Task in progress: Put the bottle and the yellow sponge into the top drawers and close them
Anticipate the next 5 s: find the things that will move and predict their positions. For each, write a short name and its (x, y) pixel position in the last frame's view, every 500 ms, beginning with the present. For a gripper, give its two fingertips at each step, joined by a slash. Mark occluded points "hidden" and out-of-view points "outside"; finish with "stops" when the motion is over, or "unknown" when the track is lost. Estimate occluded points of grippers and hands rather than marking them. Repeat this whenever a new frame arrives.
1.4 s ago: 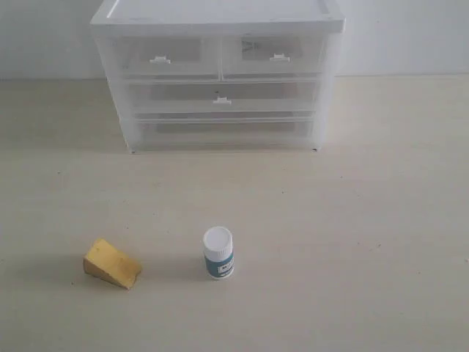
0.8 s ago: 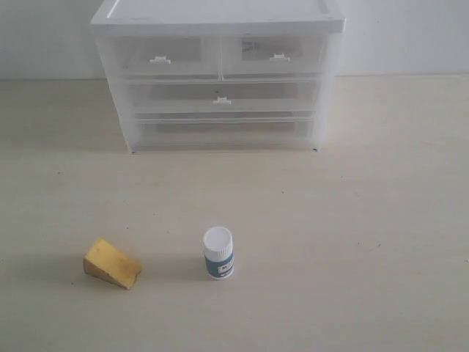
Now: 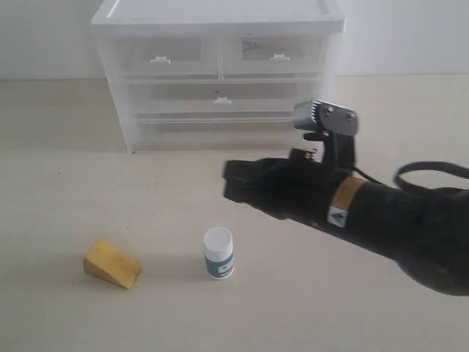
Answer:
yellow wedge sponge: (111, 264) (111, 264) (111, 264) (111, 264) (110, 262) (108, 260) (107, 258) (78, 56) (154, 84) (169, 148) hidden
small clear plastic drawer: (163, 56) (162, 57) (161, 58) (160, 59) (156, 75) (153, 91) (149, 106) stops
robot's right gripper: (239, 171)/(239, 171) (151, 70)/(161, 93) (155, 49)/(163, 79) (155, 66)/(155, 68) (134, 135)/(135, 135) (84, 266)/(132, 218) (99, 278)/(118, 252) (78, 91)/(108, 65) (133, 103)/(174, 74) (110, 158)/(113, 155) (144, 149)/(145, 147)

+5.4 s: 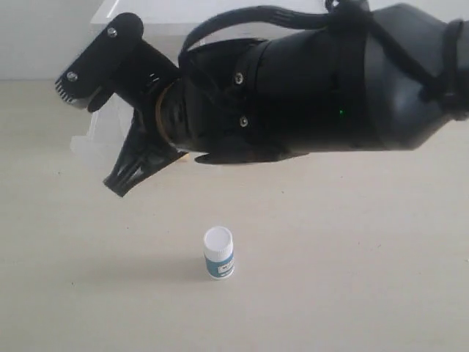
yellow wedge sponge: (169, 148) hidden hidden (169, 55) stops
white bottle with teal label: (218, 253) (218, 253) (218, 253) (218, 253) (218, 253) (218, 253) (218, 253) (218, 253) (218, 253) (214, 242) (205, 219)
small clear plastic drawer: (149, 109) (149, 96) (154, 81) (160, 64) (163, 56) stops
small clear plastic drawer: hidden hidden hidden (274, 55) (274, 55) (274, 55) (276, 62) (282, 86) (287, 106) stops
robot's right gripper: (148, 126)/(150, 124) (138, 147)/(139, 145) (156, 81)/(157, 80) (189, 47)/(190, 47) (295, 33)/(296, 34) (276, 43)/(277, 72) (269, 60)/(269, 62) (277, 137)/(279, 141) (212, 271)/(249, 225) (207, 271)/(224, 244) (206, 191)/(221, 151)

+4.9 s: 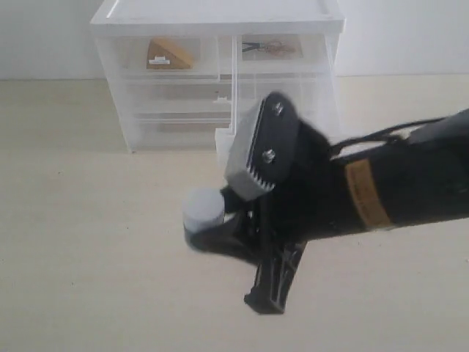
white bottle with teal label: (205, 219) hidden hidden hidden hidden (284, 133) hidden hidden hidden hidden (281, 50)
small clear plastic drawer: (287, 106) (287, 106) (287, 106) (287, 107) (287, 108) (287, 107) (287, 105) (286, 95) (281, 79) (275, 59) (274, 55)
robot's right gripper: (193, 259)/(206, 223) (276, 58)/(289, 16) (297, 101)/(299, 68) (298, 111)/(298, 78) (276, 99)/(282, 57) (275, 178)/(275, 178) (287, 155)/(287, 155) (294, 133)/(294, 133) (264, 87)/(264, 87) (277, 53)/(277, 52) (297, 41)/(297, 41)

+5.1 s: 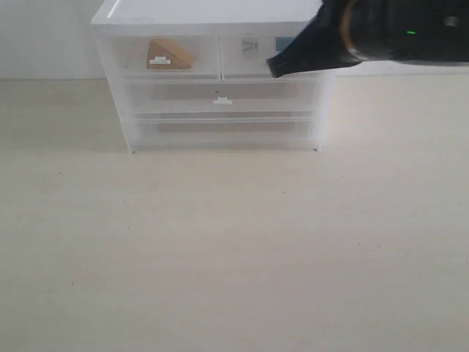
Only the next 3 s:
robot's right gripper: (317, 40)/(317, 40) (428, 175)/(429, 175) (451, 251)/(451, 251) outside outside stops

